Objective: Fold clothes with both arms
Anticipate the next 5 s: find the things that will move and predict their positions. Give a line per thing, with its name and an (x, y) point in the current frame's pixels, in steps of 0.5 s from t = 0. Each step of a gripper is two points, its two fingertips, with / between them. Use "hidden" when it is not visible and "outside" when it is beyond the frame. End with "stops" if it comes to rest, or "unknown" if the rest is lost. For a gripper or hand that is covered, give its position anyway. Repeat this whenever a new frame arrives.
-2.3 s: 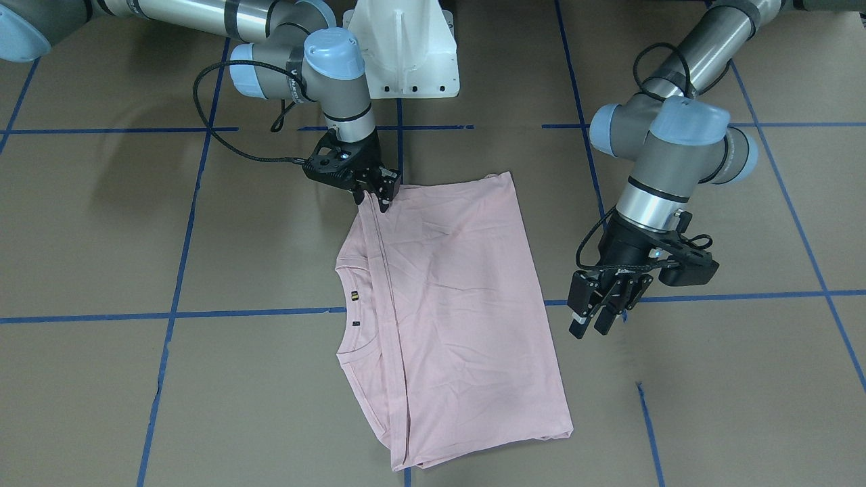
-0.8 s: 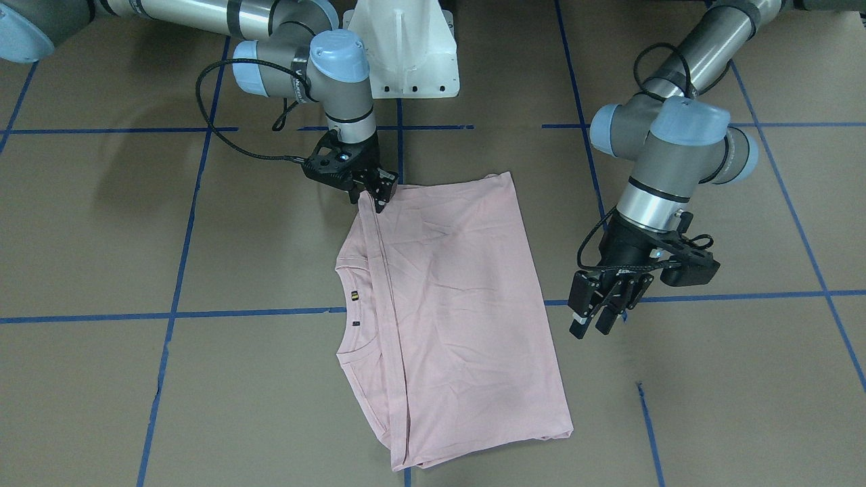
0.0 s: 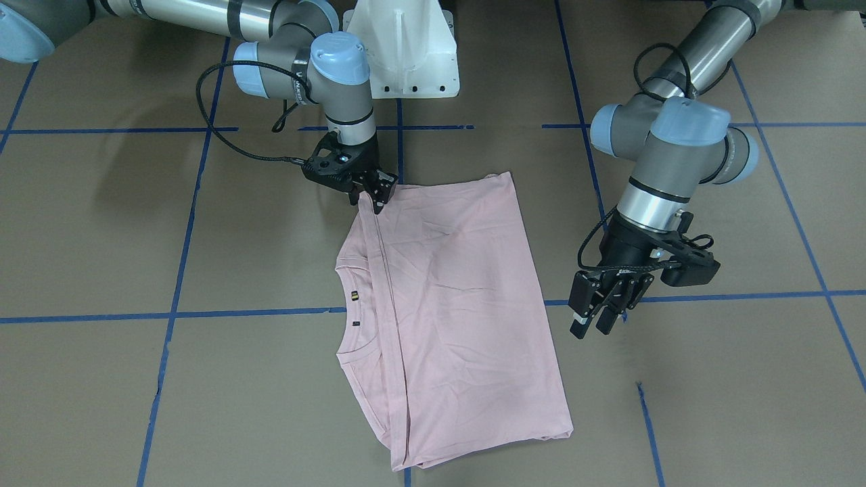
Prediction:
pink T-shirt: (448, 319) (447, 318) (445, 314) (441, 303) (438, 292) (435, 287) (433, 285) (432, 284) (431, 280) (422, 267) (412, 252)
robot's left gripper: (600, 332)/(576, 336) (600, 332)/(576, 336) (601, 330)/(577, 334) (602, 319)/(579, 323) (557, 211)/(539, 215) (518, 157)/(499, 166) (507, 151)/(488, 160) (504, 157)/(495, 162) (499, 154)/(498, 155) (491, 107)/(491, 107) (486, 79)/(486, 79)
robot's right gripper: (379, 215)/(357, 207) (377, 214)/(357, 207) (372, 210)/(369, 209) (382, 202)/(380, 201) (371, 178)/(369, 177) (371, 169)/(369, 168) (371, 167)/(369, 166) (372, 167)/(370, 166) (371, 166)/(369, 166) (349, 123)/(347, 122) (339, 113)/(336, 112)

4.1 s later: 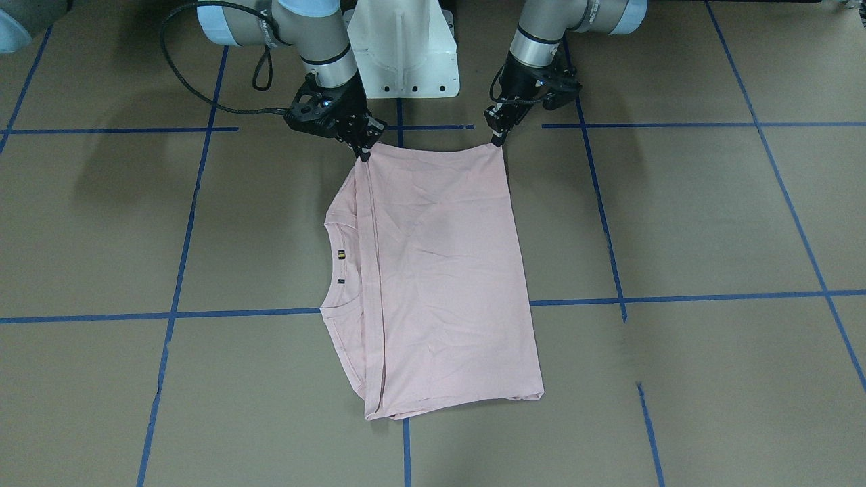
pink T-shirt: (430, 279) (419, 263) (408, 247) (403, 241) (403, 244) (403, 248) (403, 251) (403, 256) (397, 270) (392, 284) (390, 289)
robot's left gripper: (496, 146)/(496, 146) (493, 82)/(492, 83) (485, 111)/(485, 112) (507, 216)/(507, 216) (510, 232)/(510, 233) (503, 252)/(502, 252) (505, 260)/(505, 260) (518, 298)/(508, 301) (546, 304)/(505, 315) (606, 299)/(557, 304) (803, 294)/(744, 284)
robot's right gripper: (367, 162)/(364, 161) (340, 99)/(338, 98) (349, 153)/(347, 152) (356, 247)/(353, 245) (346, 247)/(344, 246) (331, 249)/(329, 247) (327, 261)/(325, 260) (342, 322)/(340, 320) (316, 368)/(295, 354) (257, 385)/(212, 361) (59, 399)/(2, 387)

